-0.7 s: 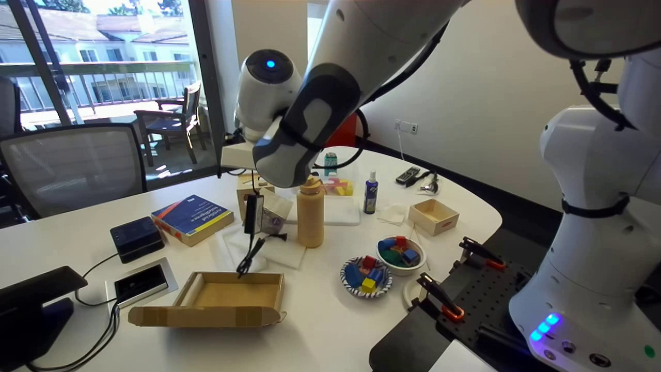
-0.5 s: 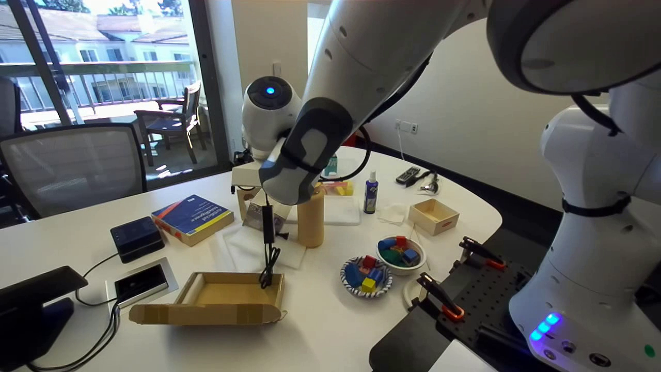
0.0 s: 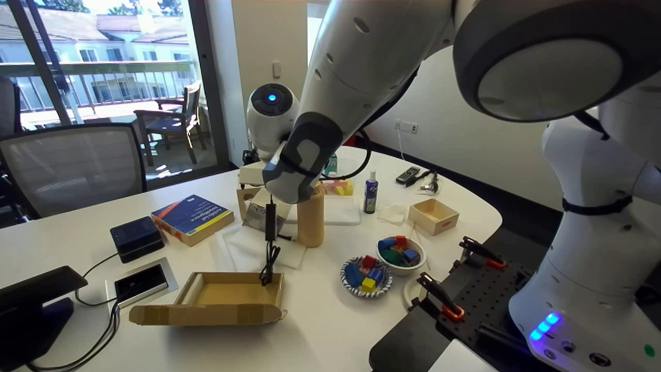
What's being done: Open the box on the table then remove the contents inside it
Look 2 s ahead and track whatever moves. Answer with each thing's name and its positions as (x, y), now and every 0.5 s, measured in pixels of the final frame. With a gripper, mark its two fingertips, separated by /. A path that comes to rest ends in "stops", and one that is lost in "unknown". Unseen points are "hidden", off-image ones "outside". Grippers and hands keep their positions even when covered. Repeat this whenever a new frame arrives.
black adapter with cable: (271, 237) (278, 234) (281, 238) (281, 250) (281, 253)
gripper: (266, 168)/(266, 168) (276, 165)/(276, 165) (281, 174)/(281, 174) (289, 184)/(276, 189) (286, 176)/(258, 186)

